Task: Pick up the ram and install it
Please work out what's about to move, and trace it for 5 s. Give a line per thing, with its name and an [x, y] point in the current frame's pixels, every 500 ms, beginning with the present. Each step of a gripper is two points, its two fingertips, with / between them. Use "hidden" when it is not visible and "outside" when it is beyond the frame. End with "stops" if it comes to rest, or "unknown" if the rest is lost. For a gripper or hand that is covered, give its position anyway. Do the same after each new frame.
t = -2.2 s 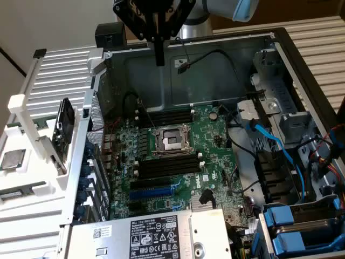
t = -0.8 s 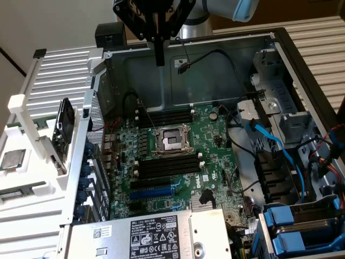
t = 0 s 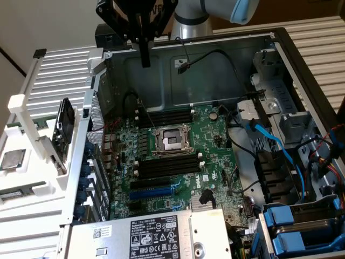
black robot gripper: [144, 67]/[148, 66] [134, 68]/[138, 68] [123, 69]/[127, 69] [114, 70]/[118, 70] [108, 71]/[112, 71] [98, 73]/[102, 72] [86, 74]/[90, 73] [68, 76]/[72, 76] [52, 78]/[56, 78] [38, 80]/[42, 79] [23, 82]/[27, 81]

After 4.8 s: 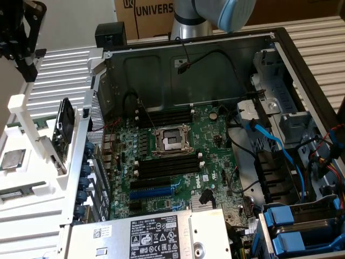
black robot gripper: [29, 81]/[33, 80] [14, 83]/[18, 82] outside outside outside outside outside outside outside outside outside

